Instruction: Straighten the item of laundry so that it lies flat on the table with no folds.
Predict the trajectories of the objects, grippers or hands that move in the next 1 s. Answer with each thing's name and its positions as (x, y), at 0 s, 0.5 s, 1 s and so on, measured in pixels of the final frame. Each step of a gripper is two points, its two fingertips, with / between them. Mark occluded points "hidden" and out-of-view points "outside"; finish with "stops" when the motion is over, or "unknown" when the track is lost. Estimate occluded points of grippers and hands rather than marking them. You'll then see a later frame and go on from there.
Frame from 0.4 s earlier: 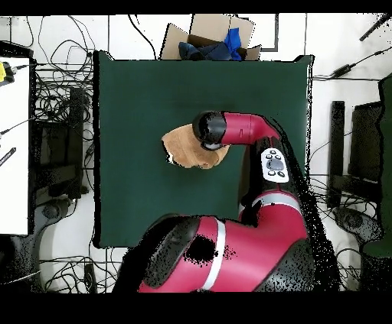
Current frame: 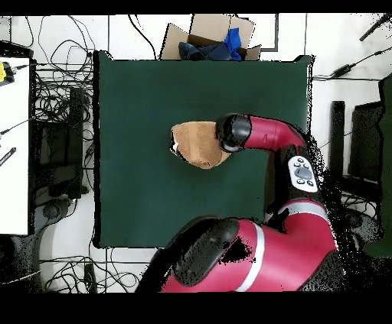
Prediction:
tan cloth: (200, 144) (205, 139) (208, 136)
gripper: (225, 134)/(225, 134) (235, 130)/(235, 130) (237, 127)/(237, 127)

